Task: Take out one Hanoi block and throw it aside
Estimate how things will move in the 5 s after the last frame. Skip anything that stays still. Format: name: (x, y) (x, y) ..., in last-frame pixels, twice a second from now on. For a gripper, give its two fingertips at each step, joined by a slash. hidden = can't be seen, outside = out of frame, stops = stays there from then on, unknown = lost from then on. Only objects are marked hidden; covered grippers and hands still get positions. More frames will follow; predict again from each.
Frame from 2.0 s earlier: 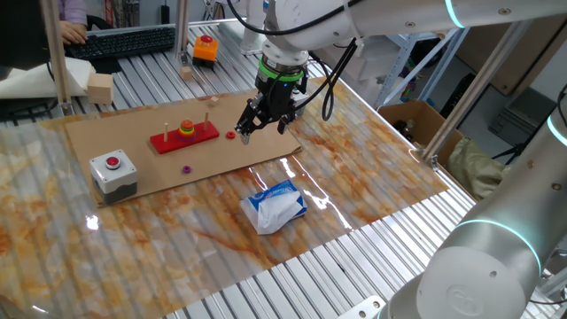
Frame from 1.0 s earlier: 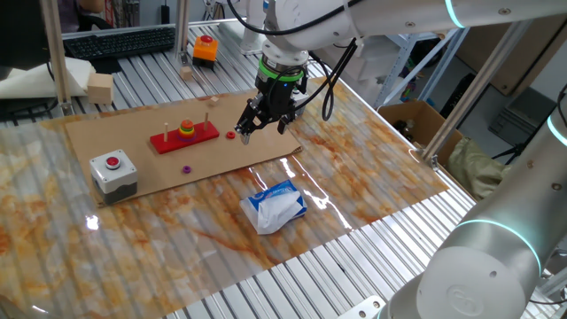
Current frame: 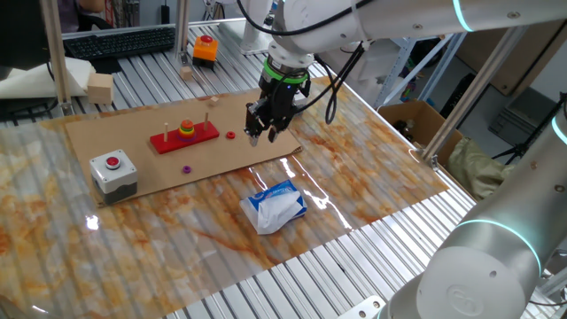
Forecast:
gripper: (250, 144)/(272, 139) (256, 144)/(263, 142) (255, 144)/(262, 143) (256, 146)/(263, 145) (259, 145)/(259, 145) (250, 136)/(250, 136) (241, 129)/(241, 129) (229, 123)/(229, 123) (221, 116)/(221, 116) stops

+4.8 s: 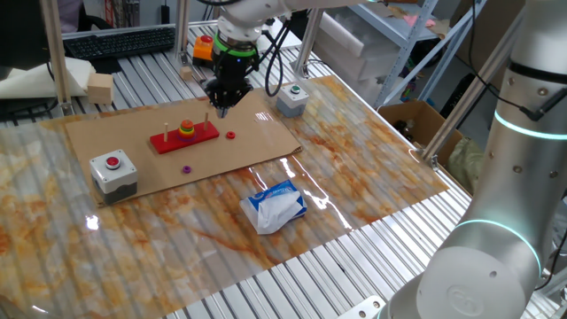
gripper: (220, 116)/(220, 116) (221, 116)/(221, 116) (221, 116)/(221, 116) (220, 116)/(220, 116) (216, 117)/(216, 117) (202, 107)/(202, 107) (194, 98)/(194, 98) (186, 95)/(186, 95) (187, 96)/(187, 96) (185, 96)/(185, 96) (183, 99)/(190, 98)

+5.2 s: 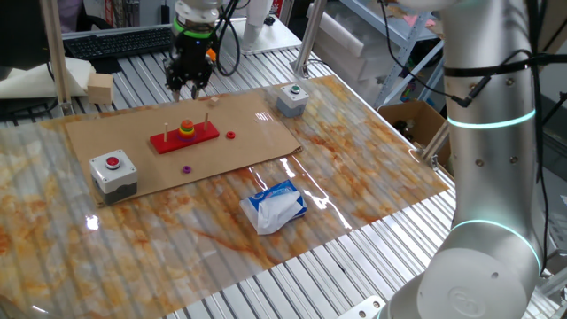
gripper: (180, 100)/(189, 99) (178, 104)/(192, 102) (177, 105)/(191, 104) (176, 101)/(190, 99) (177, 103)/(191, 101) (177, 106)/(192, 105) (180, 108)/(194, 107) (183, 113)/(197, 111) (183, 117)/(196, 115) (182, 120)/(196, 118) (183, 122)/(196, 120)

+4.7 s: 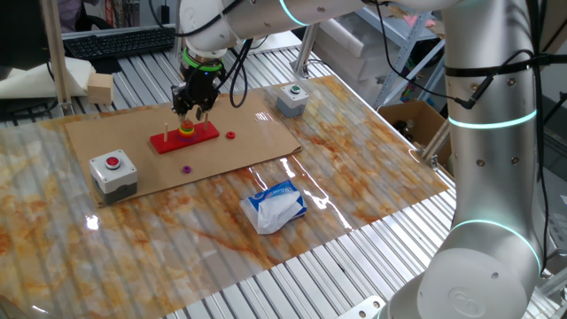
orange ring: (187, 124) (187, 124) (187, 124) (187, 124) (190, 124) (190, 123) (190, 121) (190, 117) (190, 113) (192, 115) (200, 123)
gripper: (183, 121)/(196, 119) (182, 123)/(195, 121) (182, 124)/(196, 122) (182, 125)/(196, 123) (184, 126)/(193, 124) (185, 126)/(193, 124) (184, 123)/(193, 122) (184, 118)/(193, 117) (184, 114)/(193, 112) (187, 117)/(196, 115) (194, 125)/(203, 124)

